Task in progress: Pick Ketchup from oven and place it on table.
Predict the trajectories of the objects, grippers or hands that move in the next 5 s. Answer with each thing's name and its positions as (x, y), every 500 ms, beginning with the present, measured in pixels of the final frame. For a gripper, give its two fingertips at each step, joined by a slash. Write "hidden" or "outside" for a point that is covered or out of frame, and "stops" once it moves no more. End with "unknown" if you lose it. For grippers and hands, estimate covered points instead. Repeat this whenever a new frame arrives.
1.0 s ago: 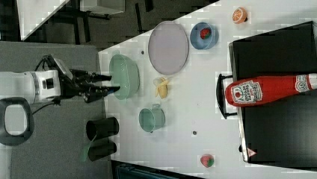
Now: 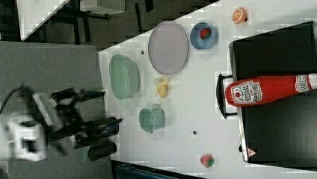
black robot gripper: (105, 92)/(123, 120) (156, 81)/(169, 111) (206, 69)/(215, 102) (235, 68)/(240, 98) (238, 78)/(241, 98) (238, 75)/(241, 93) (204, 79)/(209, 94) (166, 83)/(172, 96) (128, 87)/(135, 98) (143, 91)/(152, 102) (169, 94)/(178, 106)

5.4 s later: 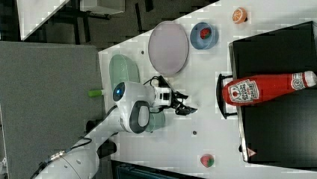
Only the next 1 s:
black robot gripper: (188, 97)/(197, 109) (167, 87)/(178, 101) (121, 67)/(135, 83)

